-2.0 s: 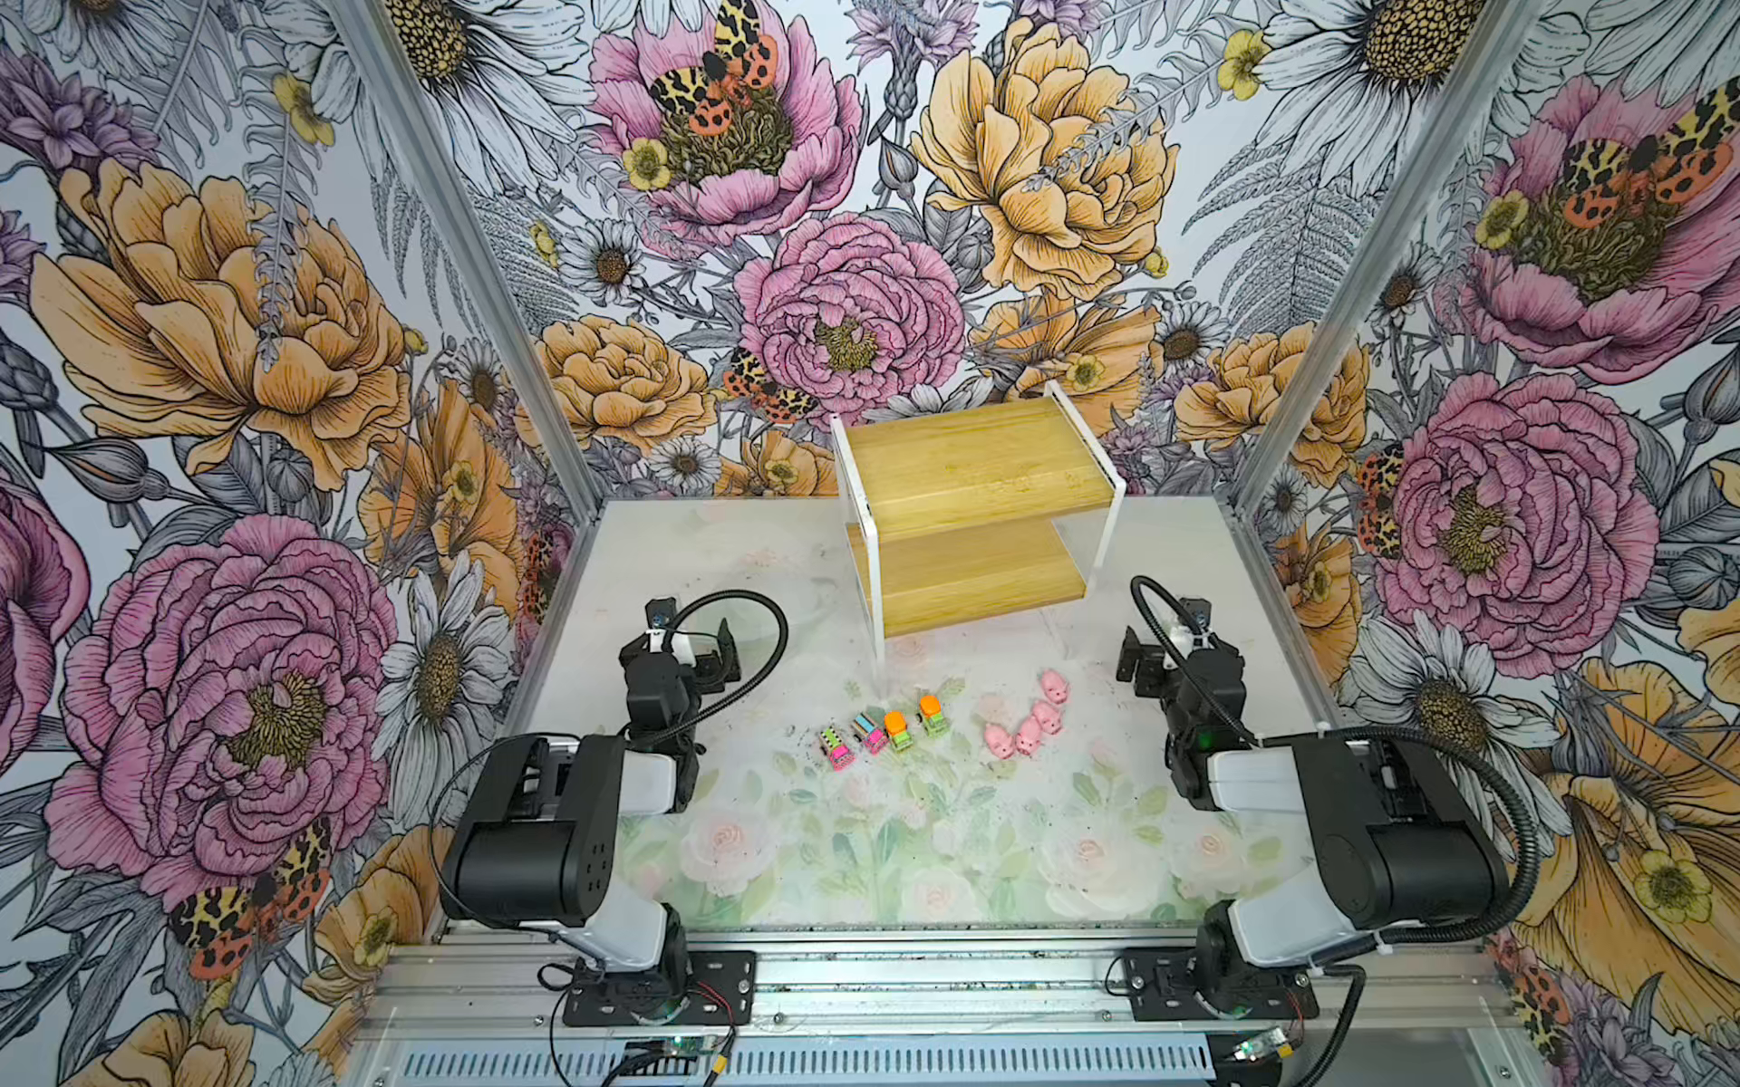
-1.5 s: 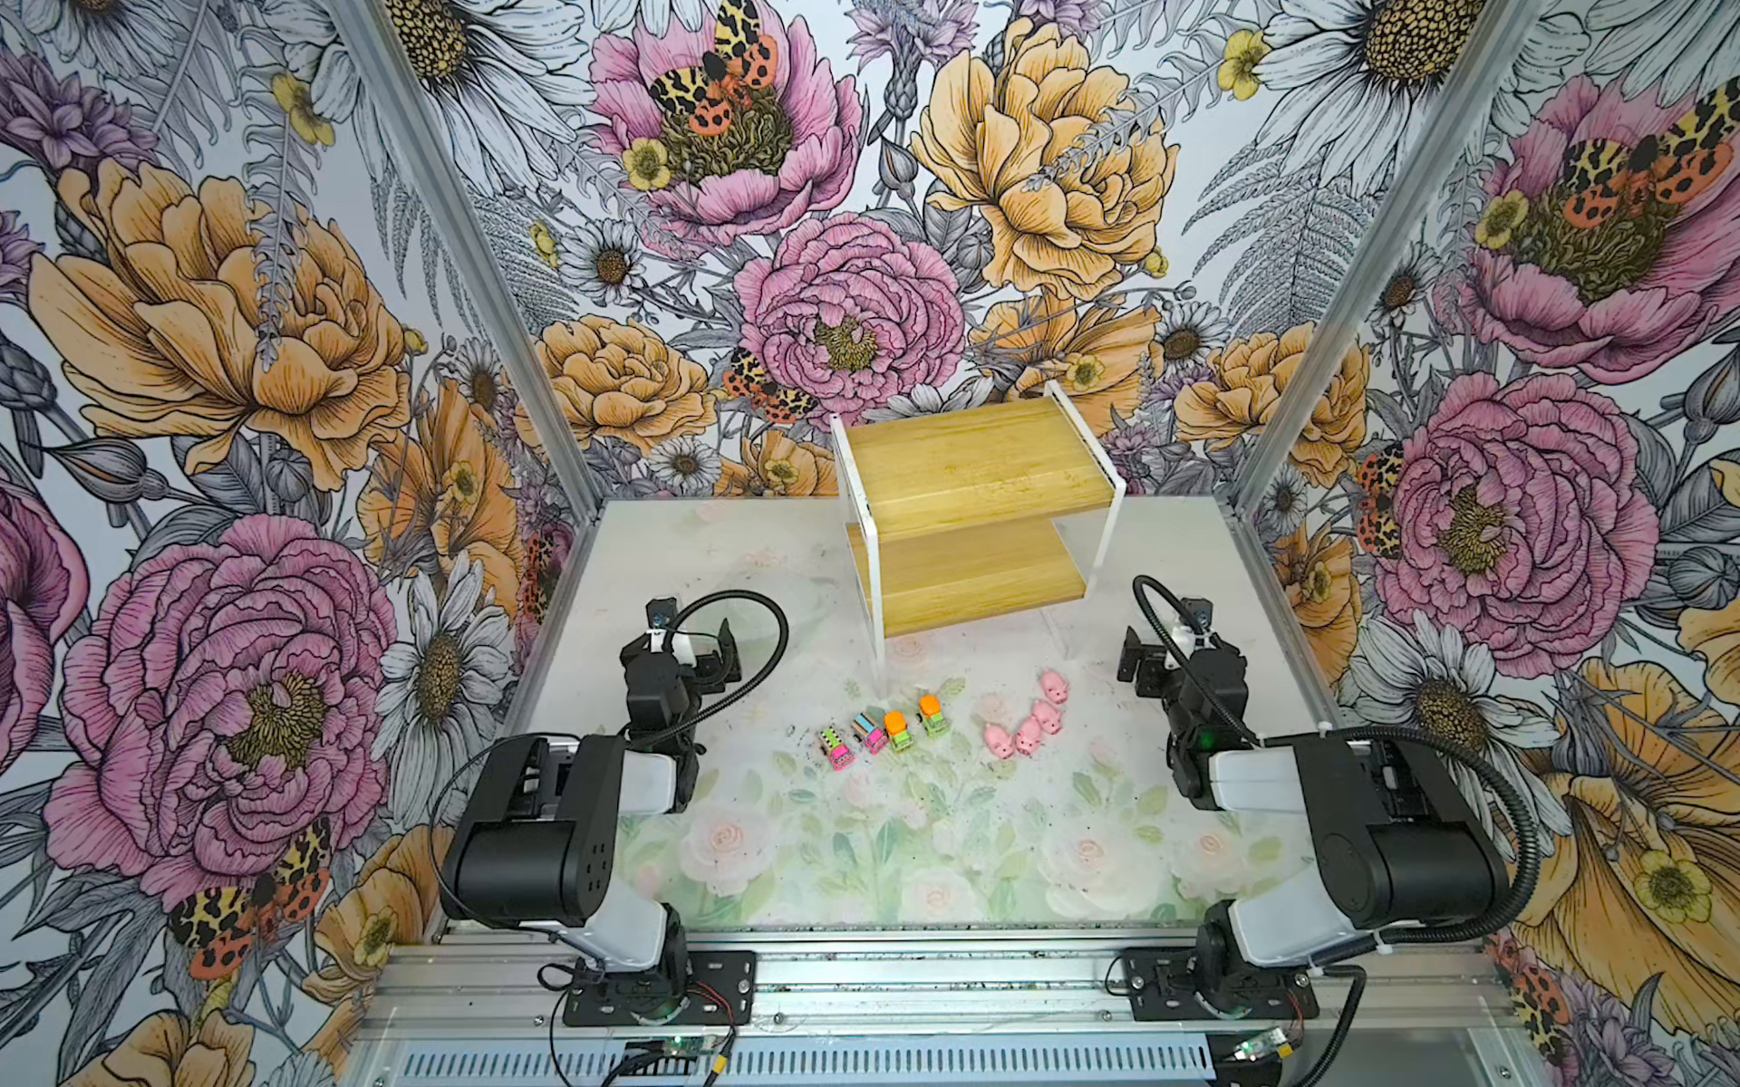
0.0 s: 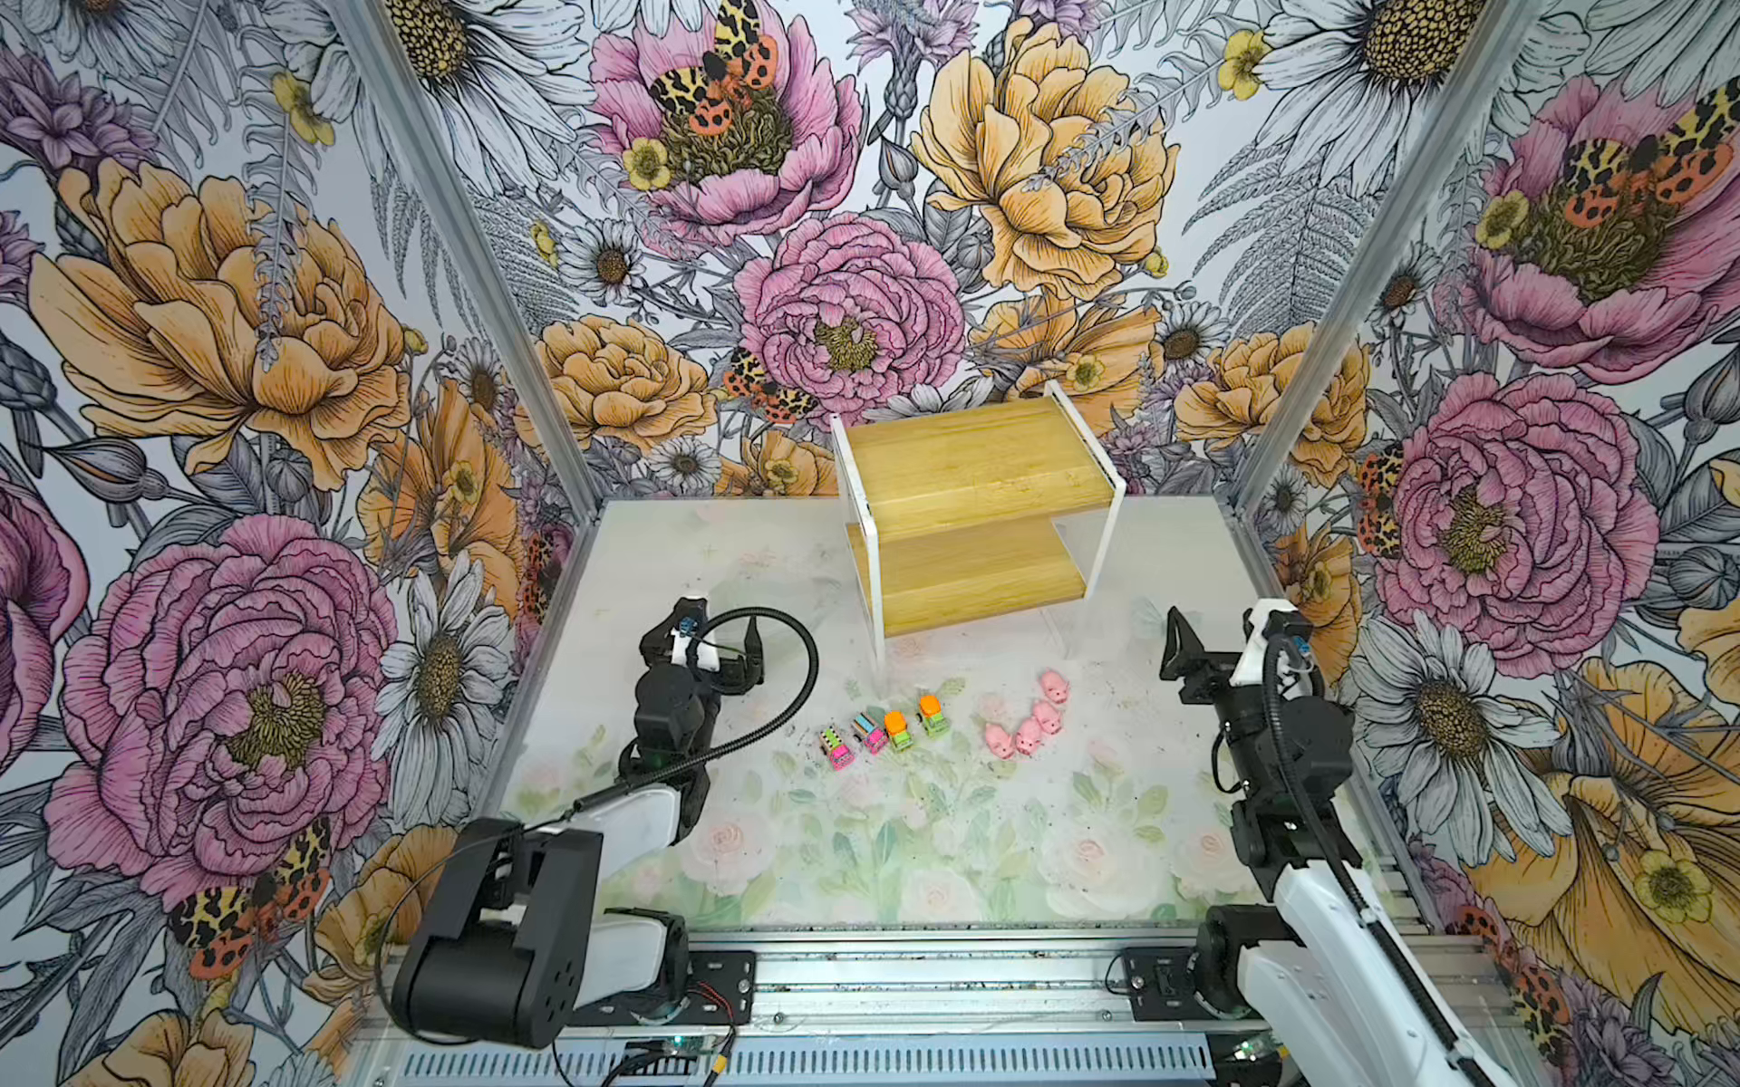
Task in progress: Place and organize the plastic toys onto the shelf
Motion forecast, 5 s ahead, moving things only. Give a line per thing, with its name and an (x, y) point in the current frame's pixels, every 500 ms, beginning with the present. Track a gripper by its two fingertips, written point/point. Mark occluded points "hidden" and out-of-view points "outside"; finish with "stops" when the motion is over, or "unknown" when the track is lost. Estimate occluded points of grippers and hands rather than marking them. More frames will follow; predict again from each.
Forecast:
robot's left gripper: (681, 613)/(753, 617) (705, 638)/(778, 643) (749, 672)/(815, 673) (755, 678)/(819, 674) (757, 675)/(821, 671) (763, 684)/(827, 681) stops
robot's right gripper: (1171, 610)/(1241, 613) (1106, 685)/(1150, 683) (1051, 736)/(1089, 735) (1053, 740)/(1095, 742) (1061, 734)/(1099, 737) (1051, 729)/(1083, 730) (1050, 725)/(1082, 726) (1042, 719)/(1075, 718) (1035, 714)/(1072, 713) stops

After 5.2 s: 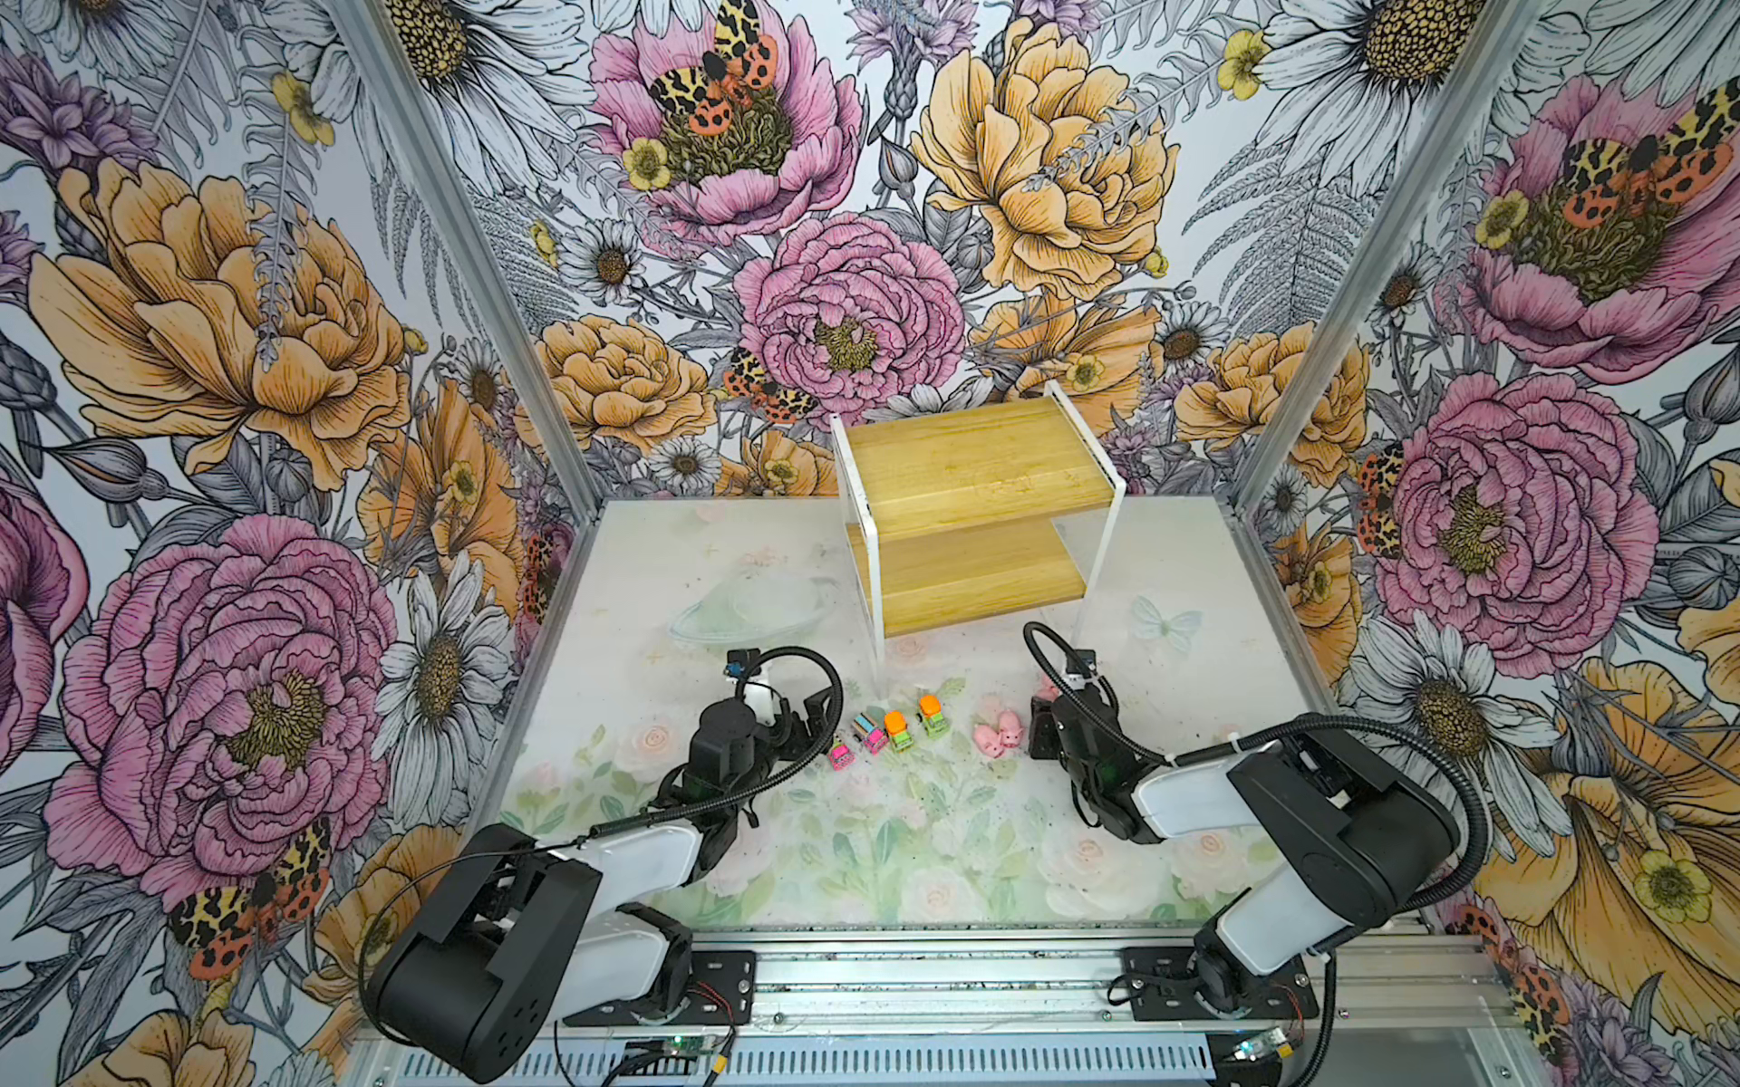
pink toy pig: (1044, 712) (1047, 712) (1049, 691) (1050, 670) (1052, 649) (1052, 619) (1051, 592) (1054, 584) stops
robot's right gripper: (1034, 702)/(1060, 703) (1040, 708)/(1053, 709) (1046, 718)/(1056, 717) (1039, 715)/(1048, 713) (1044, 654)/(1053, 652) (1040, 608)/(1049, 605) (1043, 597)/(1052, 594) (1044, 588)/(1053, 585) stops

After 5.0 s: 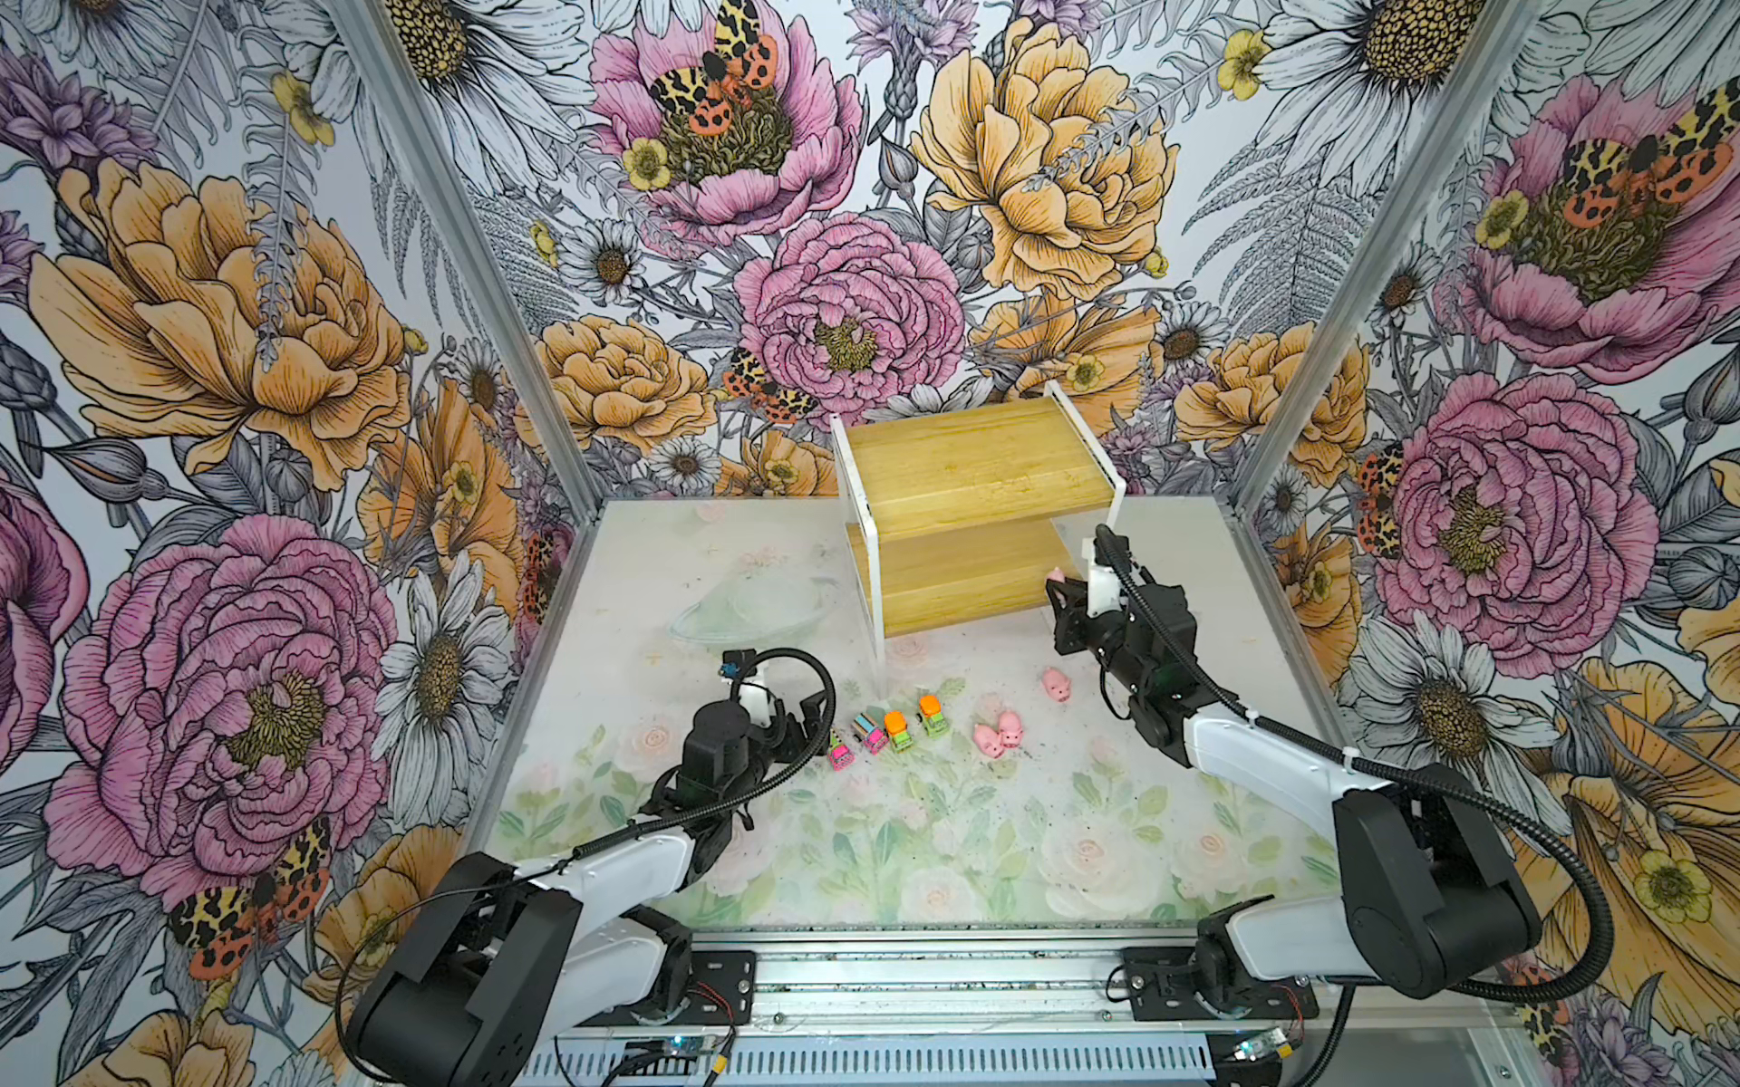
robot's right gripper: (1047, 583)/(1057, 581) (1044, 585)/(1054, 583) (1046, 572)/(1056, 570) (1036, 571)/(1046, 569) (1037, 570)/(1048, 568) (1034, 571)/(1047, 569) (1032, 571)/(1052, 568) (1031, 575)/(1061, 569) (1051, 598)/(1086, 591) (1048, 692)/(1077, 689) (1047, 707)/(1074, 707)

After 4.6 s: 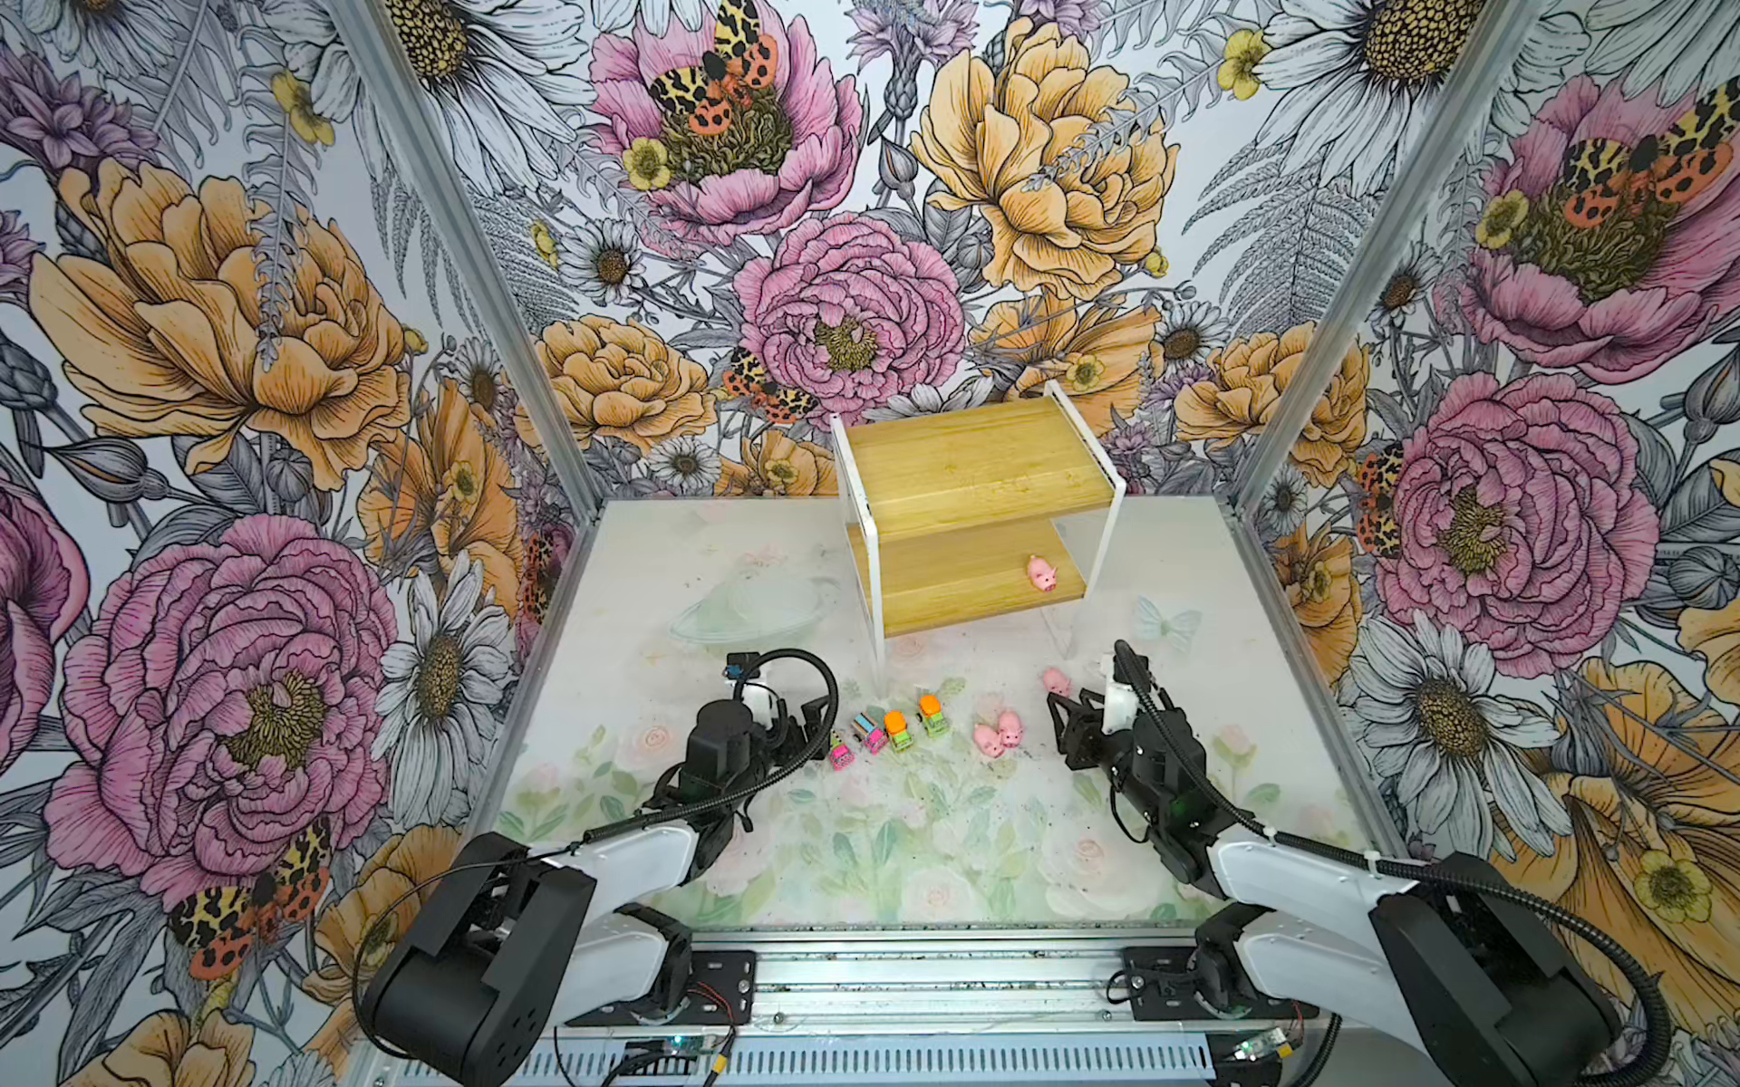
pink toy pig: (1055, 685) (1055, 685) (1055, 685) (1055, 684) (1054, 680) (1051, 677) (1047, 677) (1040, 674) (1035, 659) (1010, 629) (998, 597)
robot's right gripper: (1051, 696)/(1080, 695) (1045, 700)/(1072, 701) (1048, 678)/(1075, 681) (1046, 686)/(1071, 688) (1050, 685)/(1064, 686) (1047, 680)/(1061, 681) (1049, 679)/(1058, 680) (1044, 689)/(1051, 689) (1041, 664)/(1047, 664) (1017, 642)/(1023, 641) (998, 603)/(1004, 602)

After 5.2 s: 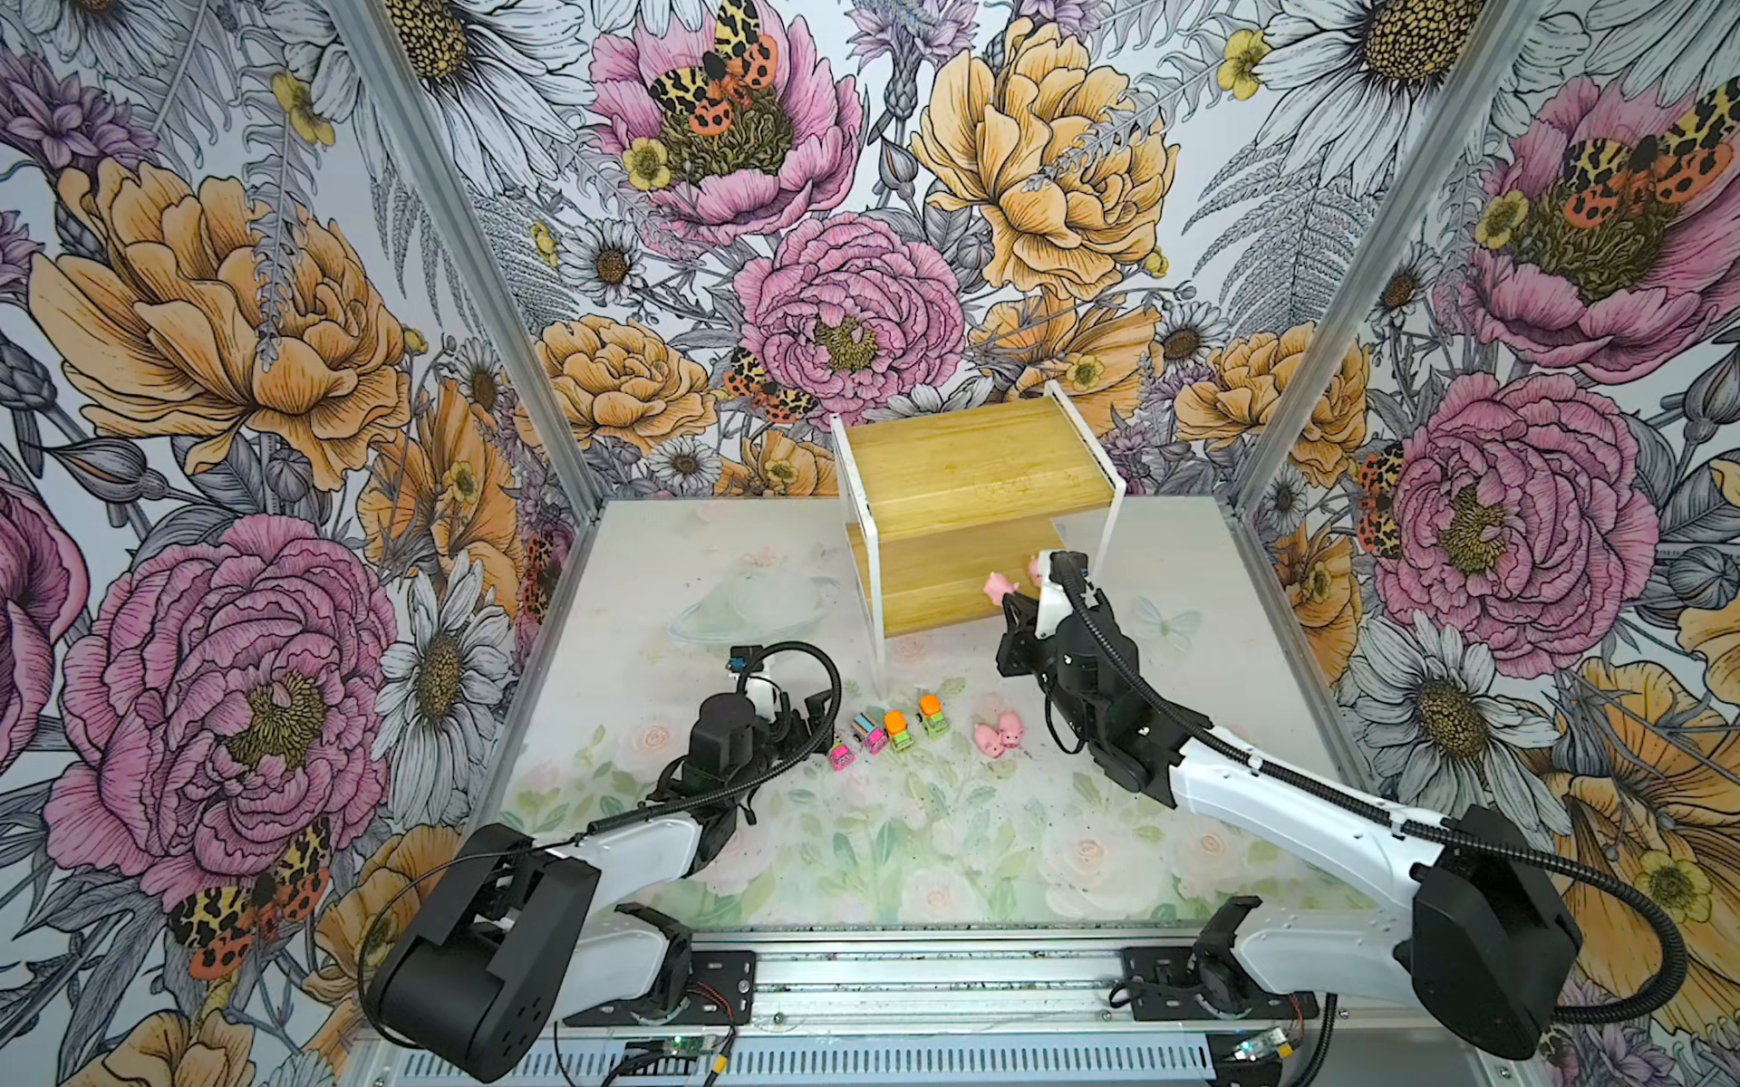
robot's right gripper: (1007, 598)/(1012, 597) (1015, 602)/(1020, 602) (1011, 603)/(1015, 603) (1010, 599)/(1014, 599) (1004, 597)/(1008, 598) (1004, 596)/(1009, 597) (1002, 595)/(1011, 597) (1002, 606)/(1024, 609) (983, 632)/(1013, 627) (997, 716)/(1024, 704) (1021, 746)/(1049, 739)

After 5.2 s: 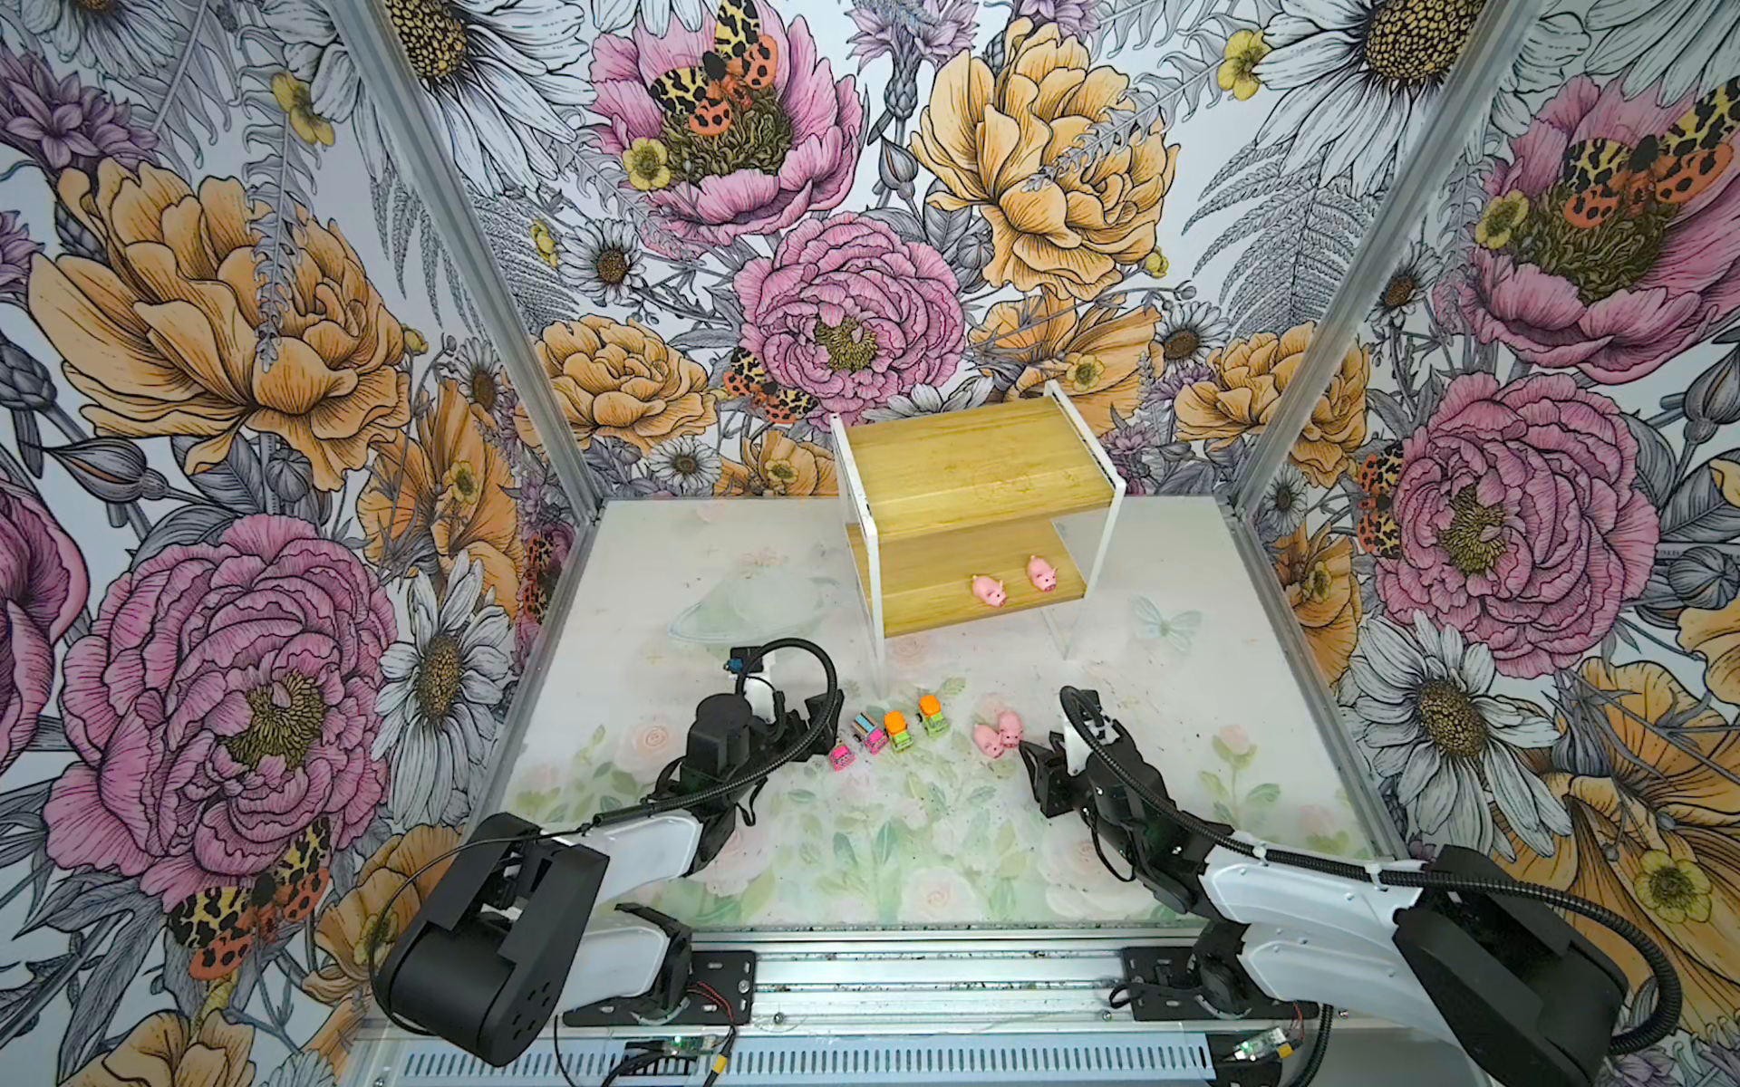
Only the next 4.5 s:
pink toy pig: (1009, 728) (1009, 728) (1009, 728) (1011, 723) (1012, 720) (1013, 720) (1008, 716) (1006, 693) (973, 617) (952, 592)
robot's right gripper: (1021, 746)/(1049, 739) (1019, 752)/(1049, 745) (1010, 752)/(1043, 744) (1010, 736)/(1041, 731) (999, 726)/(1027, 720) (1004, 724)/(1019, 720) (999, 726)/(1010, 723) (998, 700)/(1008, 696) (968, 620)/(978, 615) (943, 600)/(953, 595)

